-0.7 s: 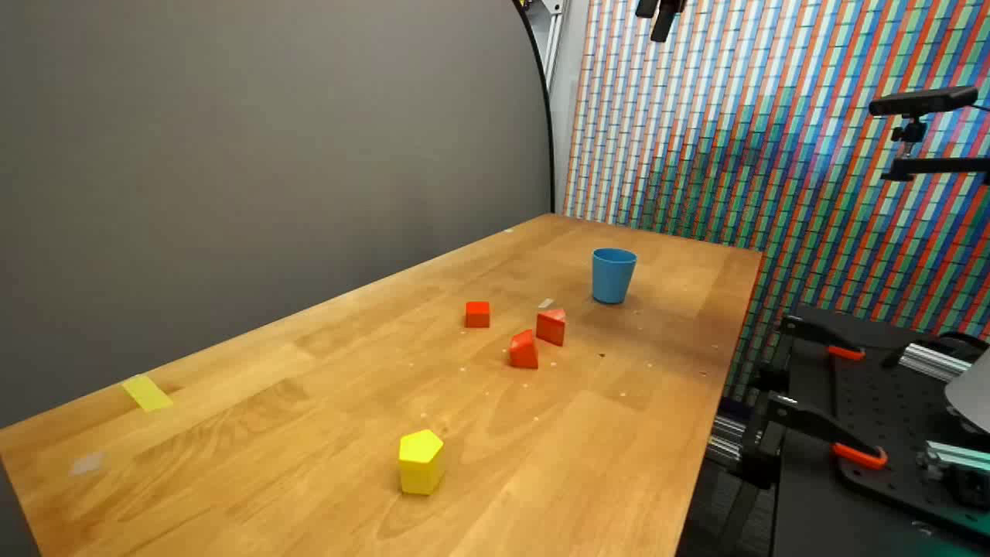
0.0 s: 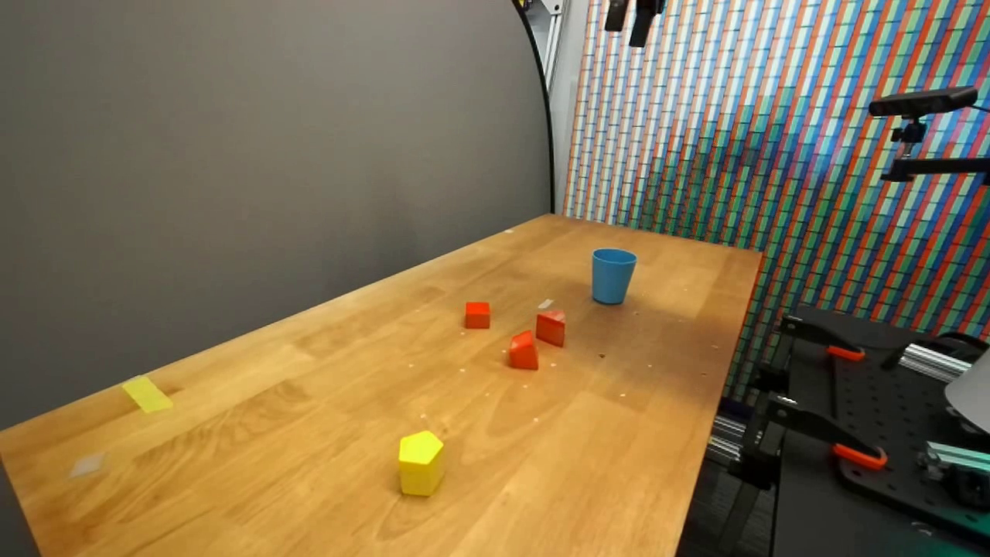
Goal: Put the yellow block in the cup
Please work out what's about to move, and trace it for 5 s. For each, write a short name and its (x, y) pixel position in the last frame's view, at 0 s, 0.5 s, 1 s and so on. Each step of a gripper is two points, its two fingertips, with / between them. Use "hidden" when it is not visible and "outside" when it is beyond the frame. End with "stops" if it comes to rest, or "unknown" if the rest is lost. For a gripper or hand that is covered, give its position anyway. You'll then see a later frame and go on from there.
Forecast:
yellow pentagonal block: (422, 461) (422, 461) (422, 461) (422, 461) (422, 461) (422, 461) (422, 461) (420, 445) (414, 412) (414, 375) (499, 294)
gripper: (636, 47)/(615, 34) (560, 113)/(536, 127) (494, 202)/(474, 226) (458, 266)/(439, 295) (463, 294)/(448, 330) (441, 334)/(423, 378) (450, 391)/(439, 445) (442, 446)/(432, 508) (422, 453)/(414, 487) (423, 377)/(406, 403) (512, 304)/(489, 319)

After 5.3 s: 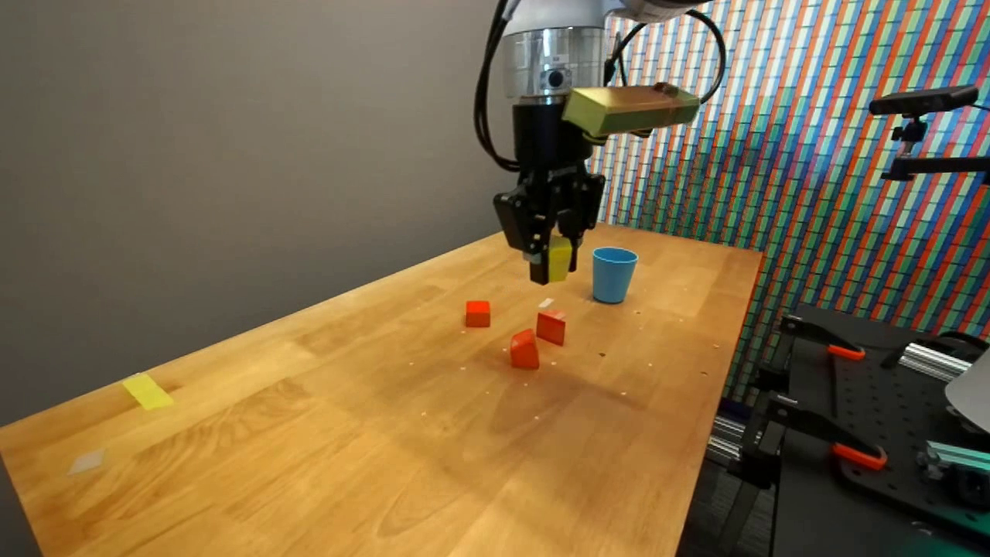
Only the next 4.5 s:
yellow pentagonal block: (554, 258) (604, 200) (640, 172) (647, 176) (641, 190) (634, 204) (622, 220) hidden hidden hidden
gripper: (563, 271)/(539, 282) (618, 210)/(591, 214) (653, 182)/(624, 181) (670, 196)/(641, 194) (667, 203)/(639, 203) (647, 217)/(621, 217) (635, 228)/(610, 228) (633, 228)/(585, 226) (605, 229)/(548, 230) (609, 190)/(550, 196)

